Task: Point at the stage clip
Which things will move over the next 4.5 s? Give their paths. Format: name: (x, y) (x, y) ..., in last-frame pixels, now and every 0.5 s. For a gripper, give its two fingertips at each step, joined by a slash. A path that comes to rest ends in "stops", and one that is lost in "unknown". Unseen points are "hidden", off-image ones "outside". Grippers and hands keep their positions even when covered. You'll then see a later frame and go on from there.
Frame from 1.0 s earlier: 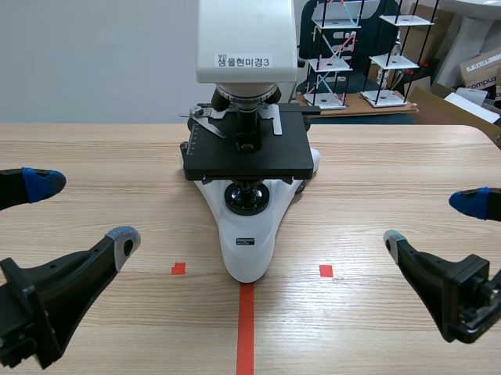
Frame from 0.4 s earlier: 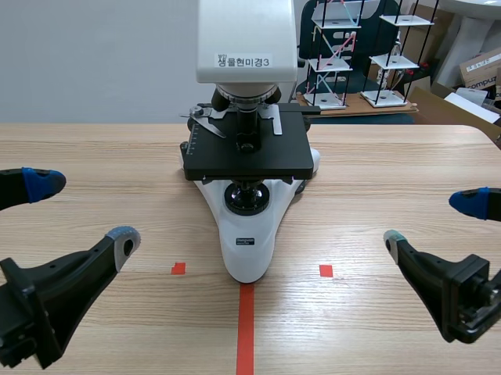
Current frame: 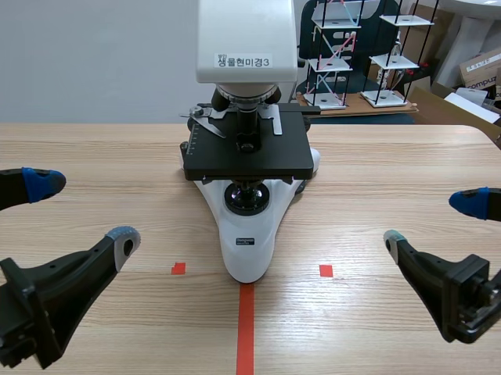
left gripper: (63, 181)/(133, 232) (63, 182)/(133, 234) (72, 185)/(139, 241) (98, 161)/(127, 186) (129, 138)/(133, 142) (141, 131)/(145, 134) (153, 123)/(157, 126) (158, 120)/(161, 123) stops

